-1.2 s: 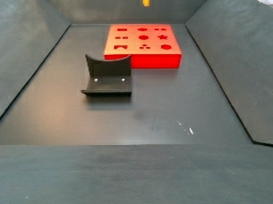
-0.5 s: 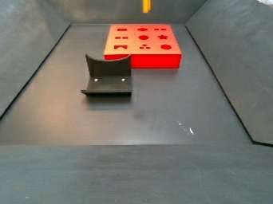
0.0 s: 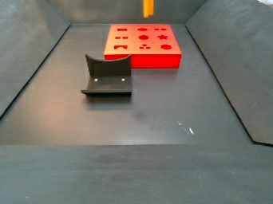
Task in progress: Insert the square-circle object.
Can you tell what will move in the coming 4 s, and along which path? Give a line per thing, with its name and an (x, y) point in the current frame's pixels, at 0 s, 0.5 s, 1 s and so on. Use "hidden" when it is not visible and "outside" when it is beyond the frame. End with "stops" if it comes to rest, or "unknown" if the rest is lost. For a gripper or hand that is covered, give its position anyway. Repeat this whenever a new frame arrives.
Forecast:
yellow two-pronged square-circle peg: (148, 8) (148, 9) (148, 9) (151, 10) (155, 10) (160, 11) (162, 12) (164, 13) (164, 14)

